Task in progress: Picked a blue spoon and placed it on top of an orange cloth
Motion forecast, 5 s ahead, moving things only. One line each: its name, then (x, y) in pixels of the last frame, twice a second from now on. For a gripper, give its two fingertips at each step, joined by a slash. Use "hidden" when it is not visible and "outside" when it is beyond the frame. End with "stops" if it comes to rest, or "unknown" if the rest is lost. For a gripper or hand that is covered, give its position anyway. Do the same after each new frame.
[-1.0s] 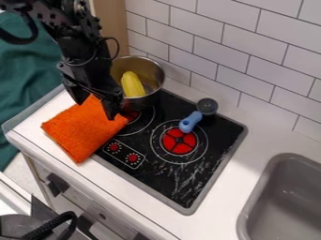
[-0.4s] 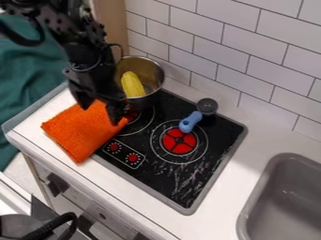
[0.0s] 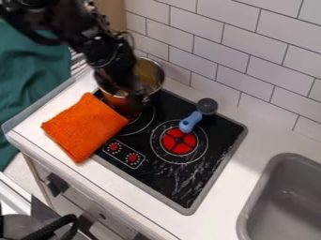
blue-handled spoon: (198, 115) (198, 115) (198, 115) (198, 115) (198, 115) (198, 115) (197, 113) (191, 118) (160, 116) (110, 107) (85, 114)
black robot gripper: (110, 95)/(136, 112) (138, 88)/(159, 108) (161, 88)/(182, 108) (170, 96)/(194, 114) (176, 97)/(198, 116) (178, 102)/(201, 119) (188, 105)/(207, 118) (189, 111)/(207, 121) (161, 109)/(177, 119) (113, 102)/(128, 111) (84, 100)/(100, 109)

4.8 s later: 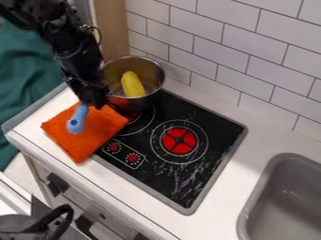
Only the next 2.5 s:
blue-handled spoon: (83, 110) (88, 120) (91, 121) stops
black robot gripper: (85, 102)/(99, 109) (83, 97)/(102, 110) (82, 95)/(105, 111) (102, 93)/(128, 110) (124, 88)/(152, 105) (140, 84)/(170, 102)

